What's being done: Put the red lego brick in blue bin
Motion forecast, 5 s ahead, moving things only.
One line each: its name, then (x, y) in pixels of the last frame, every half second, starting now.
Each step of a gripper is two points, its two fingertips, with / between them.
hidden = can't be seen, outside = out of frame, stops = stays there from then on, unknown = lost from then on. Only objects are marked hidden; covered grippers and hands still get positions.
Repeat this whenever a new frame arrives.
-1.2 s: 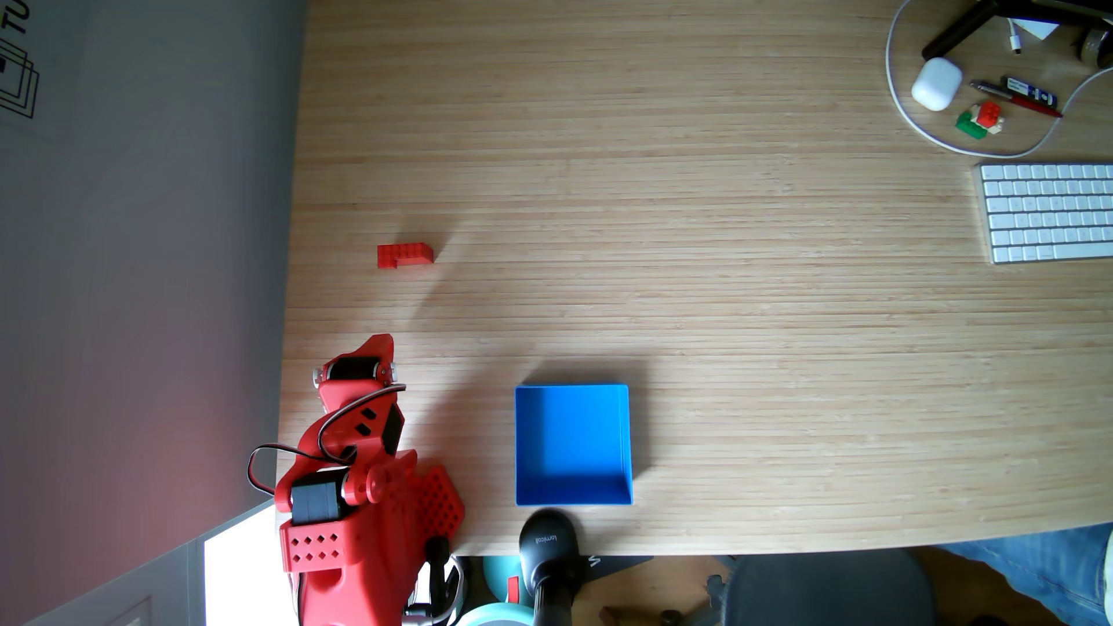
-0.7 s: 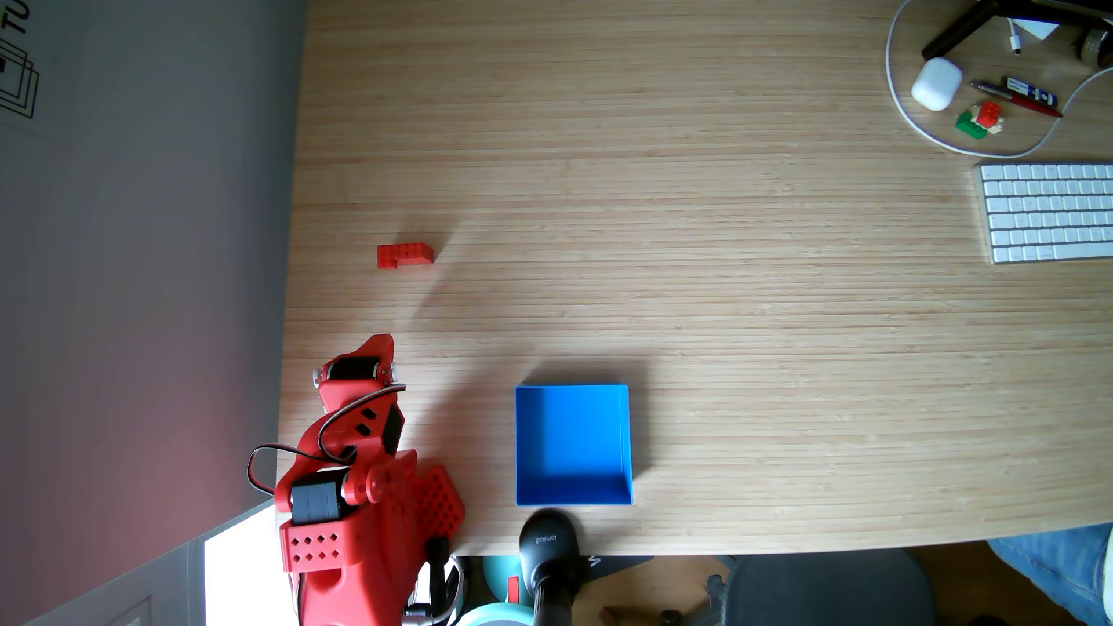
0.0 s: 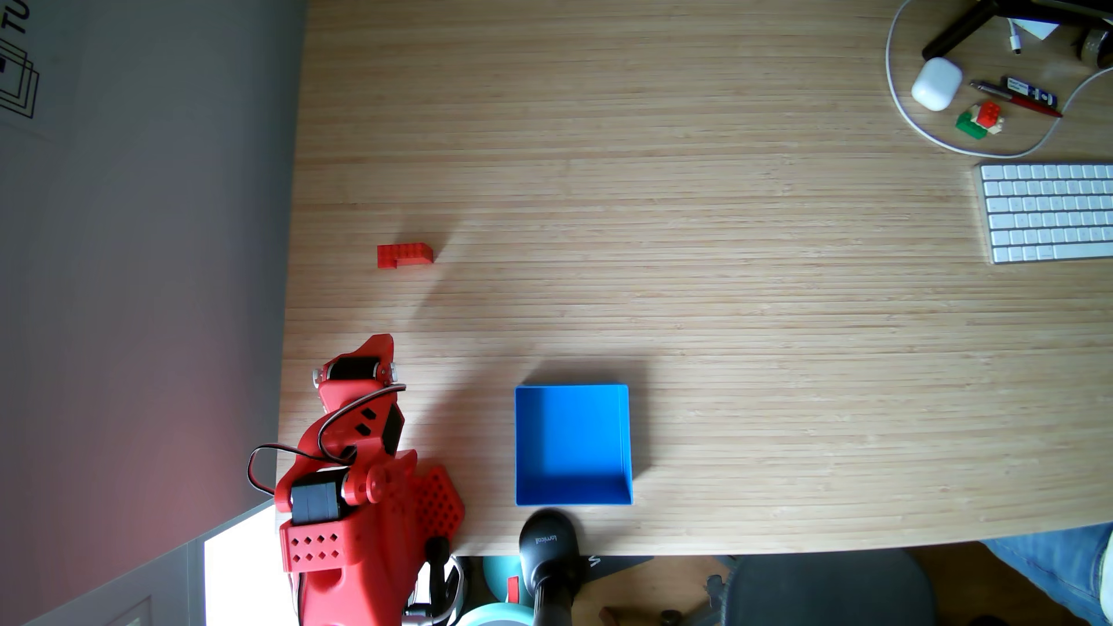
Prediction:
red robot gripper: (386, 337)/(388, 346) (386, 337)/(388, 346) (386, 337)/(388, 346) (383, 334)/(386, 343) (383, 316)/(386, 333) (392, 266)/(393, 306) (403, 232)/(402, 290) (412, 228)/(412, 284) (419, 234)/(419, 277) (417, 244)/(415, 272) (409, 248)/(408, 267)

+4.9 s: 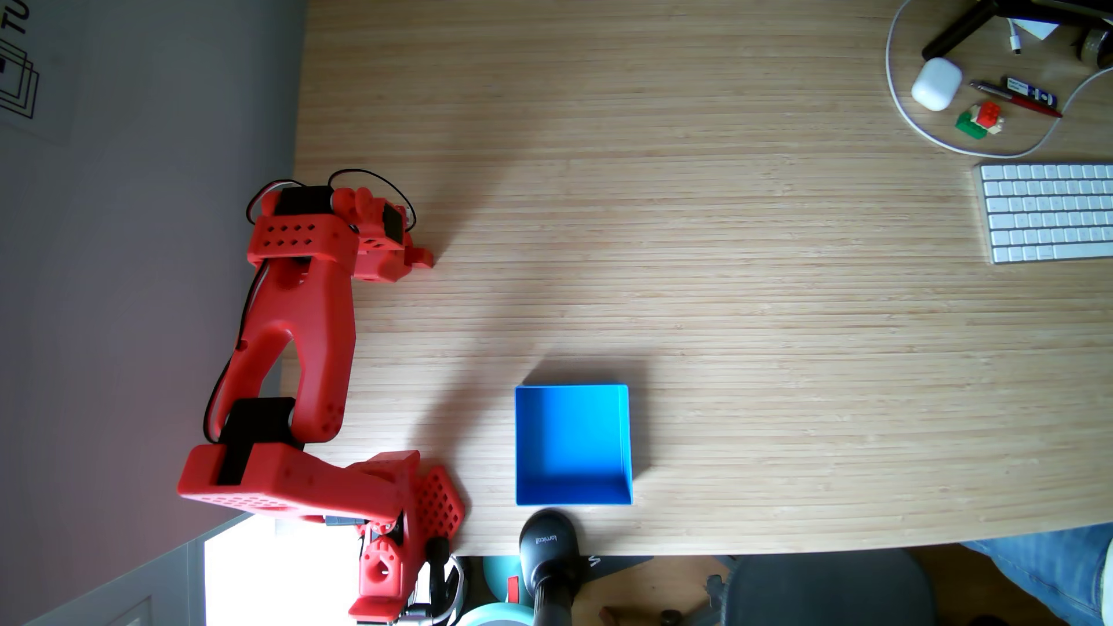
red lego brick: (405, 257) (428, 261) hidden hidden hidden hidden hidden (555, 450) (555, 450) (555, 450) hidden
red robot gripper: (409, 249)/(407, 268) (432, 252)/(430, 271) (475, 289)/(476, 307) (522, 344)/(531, 361) (555, 397)/(567, 413) (567, 445)/(574, 463) (563, 456)/(569, 475) (554, 446)/(563, 471) (559, 447)/(570, 478) (556, 432)/(570, 464) (522, 382)/(537, 411)

